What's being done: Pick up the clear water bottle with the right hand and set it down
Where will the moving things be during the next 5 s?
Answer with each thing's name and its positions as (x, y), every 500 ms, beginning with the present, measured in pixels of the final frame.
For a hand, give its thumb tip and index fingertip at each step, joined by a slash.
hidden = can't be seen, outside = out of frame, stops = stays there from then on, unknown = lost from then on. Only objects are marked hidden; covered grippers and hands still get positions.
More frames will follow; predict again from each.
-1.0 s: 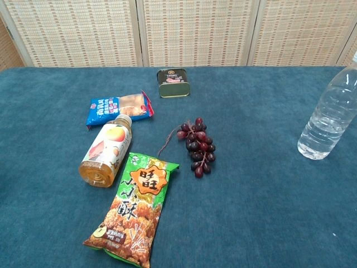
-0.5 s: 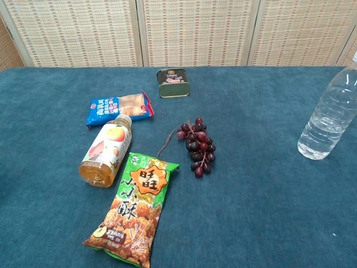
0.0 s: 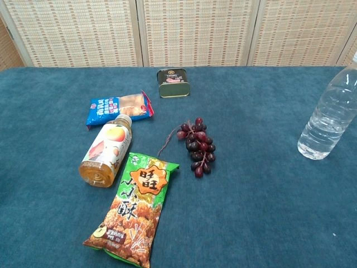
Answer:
clear water bottle: (333, 111) (333, 111) (333, 111) (331, 107) (335, 93) (348, 78) (341, 82) (337, 90) (344, 97) (334, 106) (330, 96)
black five-fingered robot hand: outside outside (347, 128)/(343, 92) (324, 129)/(318, 99) (327, 111)/(322, 85) (341, 101)/(334, 67) (333, 109)/(322, 73) (334, 109)/(319, 76) (340, 121)/(328, 83) (336, 121)/(319, 83) (333, 110)/(315, 81)

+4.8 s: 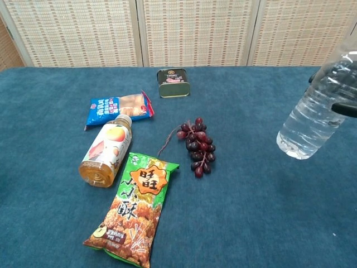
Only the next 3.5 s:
clear water bottle: (323, 100) (341, 90) (330, 75) (342, 102) (326, 100) (312, 103) (311, 115) (324, 113)
black five-fingered robot hand: (332, 107)/(310, 79) (335, 114)/(322, 83) (322, 105)/(310, 67) (336, 124)/(325, 92) (318, 122)/(306, 93) (304, 124)/(291, 97) (307, 137)/(291, 106) (321, 136)/(302, 83)

